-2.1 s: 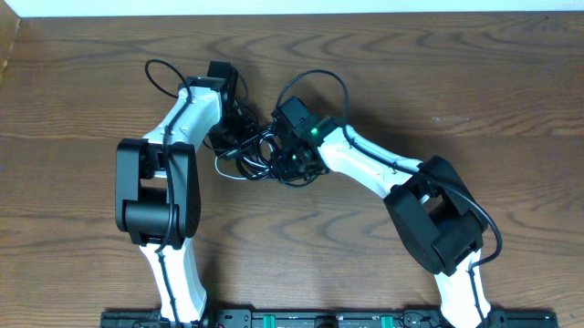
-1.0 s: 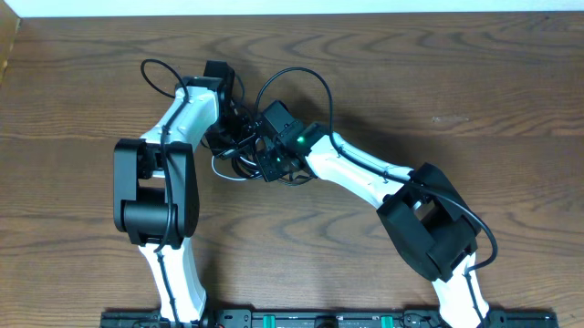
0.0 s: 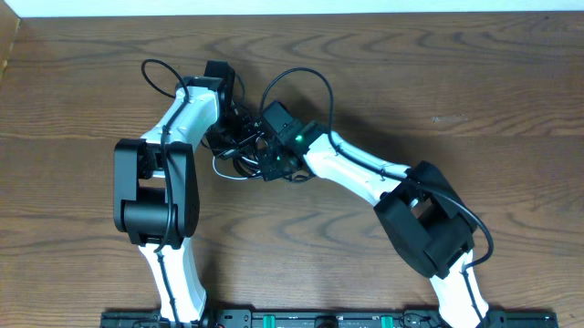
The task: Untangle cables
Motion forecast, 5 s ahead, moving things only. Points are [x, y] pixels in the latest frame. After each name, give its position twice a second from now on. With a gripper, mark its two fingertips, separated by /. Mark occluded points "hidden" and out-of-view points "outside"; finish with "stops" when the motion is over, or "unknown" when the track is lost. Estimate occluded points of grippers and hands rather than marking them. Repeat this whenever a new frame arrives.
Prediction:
white cable: [245, 159] [250, 156] [254, 154] [256, 153] [256, 153] [255, 154] [252, 155] stops
robot's right gripper: [272, 166]/[272, 166] [301, 153]/[301, 153] [295, 148]/[302, 148] [290, 148]/[295, 150] [337, 129]/[339, 130] [329, 134]/[332, 135] [287, 160]/[297, 162] [280, 153]/[291, 157] [278, 165]/[285, 168] [290, 164]/[290, 164] [290, 161]/[302, 168]

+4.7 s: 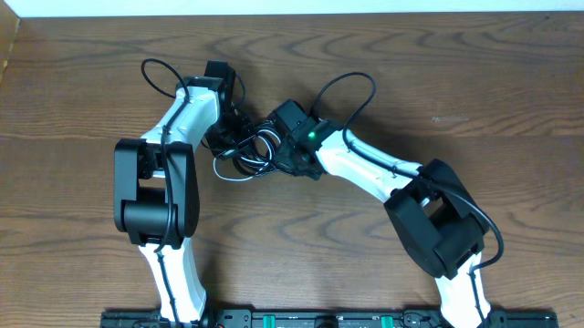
black cable: [259, 148] [257, 148] [254, 145] [251, 143] [249, 141] [247, 141] [253, 143] [262, 144] [268, 145] [274, 144] [307, 142]
white cable: [249, 156] [247, 154] [243, 152] [238, 150] [235, 149] [235, 149] [243, 152] [253, 153] [260, 153] [267, 153] [297, 152]
robot's right gripper: [293, 163]/[293, 163] [284, 163]/[296, 171] [268, 160]/[281, 171] [265, 154]/[277, 168] [265, 150]/[273, 161] [262, 157]/[267, 164] [282, 161]/[282, 161] [301, 159]/[301, 159] [313, 151]/[313, 151] [315, 148]/[315, 148] [349, 145]/[349, 145]

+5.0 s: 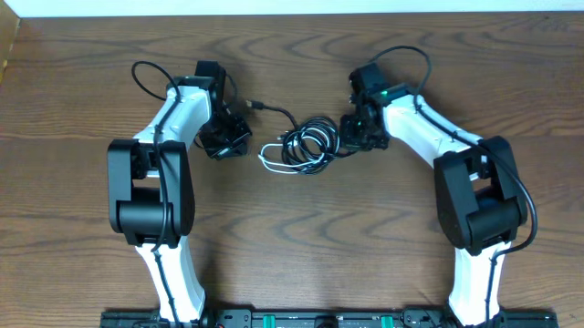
black cable: [307, 142] [307, 142] [287, 142] stops
white cable: [297, 152] [297, 152] [279, 152] stops
robot's left gripper: [243, 150]/[244, 149] [251, 157]/[252, 156] [268, 156]/[269, 154] [294, 155]/[299, 148] [293, 158]/[300, 150] [298, 157]/[304, 148] [297, 160]/[304, 150] [302, 159]/[309, 149] [303, 157]/[307, 151] stops
robot's right gripper: [349, 145]/[349, 145] [346, 144]/[346, 144] [315, 149]/[315, 149] [331, 144]/[337, 146] [316, 148]/[323, 150] [315, 153]/[322, 156] stops

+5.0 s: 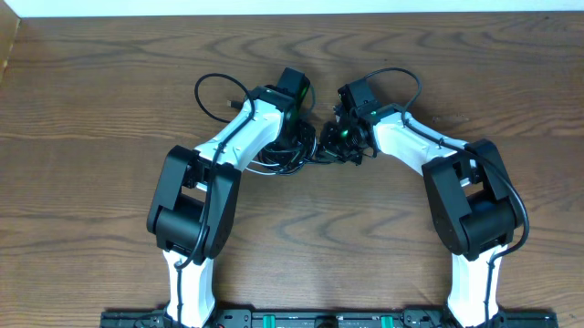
robot's left gripper: [305, 155]/[305, 154] [305, 152]/[306, 151] [305, 146]/[306, 145] [300, 143]/[302, 141] [297, 164]/[308, 151] [298, 156]/[306, 146] [301, 156]/[308, 148] stops

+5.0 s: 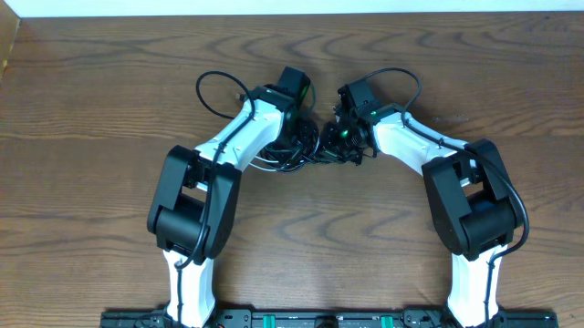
robot's left gripper: [304, 153]/[307, 150] [307, 152]/[308, 151] [313, 148]/[314, 147] [315, 140]/[315, 139] [302, 161]/[313, 145] [303, 158]/[311, 148] [301, 156]/[306, 149] [301, 155]/[306, 149] [305, 155]/[306, 153] [306, 155]/[307, 154] [308, 148]/[308, 146]

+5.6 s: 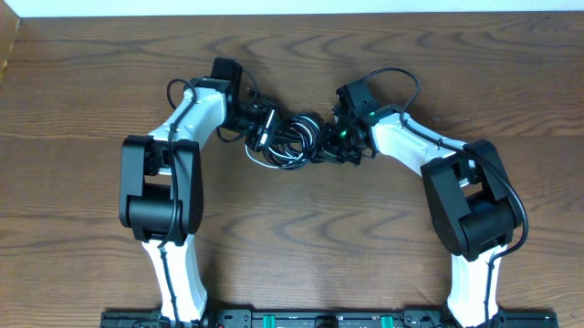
black cable: [292, 138] [289, 141] [288, 142] [287, 144] [287, 145] [287, 146] [289, 147] [291, 148] [292, 152] [301, 155] [306, 153]
white cable: [285, 147] [281, 149] [279, 149] [278, 151] [277, 152] [278, 153] [281, 152] [285, 151] [284, 152] [291, 155] [294, 158]
robot's left gripper: [298, 137]/[299, 135] [282, 128]/[283, 127] [293, 160]/[303, 148] [302, 162]/[304, 160] [302, 162]/[303, 160] [301, 162]/[302, 161] [279, 138]/[280, 137] [263, 135]/[264, 134] [240, 148]/[257, 132] [226, 159]/[257, 136] [255, 157]/[278, 142]
robot's right gripper: [317, 156]/[317, 156] [317, 157]/[317, 157] [317, 157]/[317, 157] [317, 157]/[317, 157] [318, 157]/[318, 157] [319, 156]/[319, 156] [319, 155]/[319, 155] [320, 154]/[320, 154] [323, 154]/[323, 154] [335, 156]/[335, 156] [333, 146]/[333, 146]

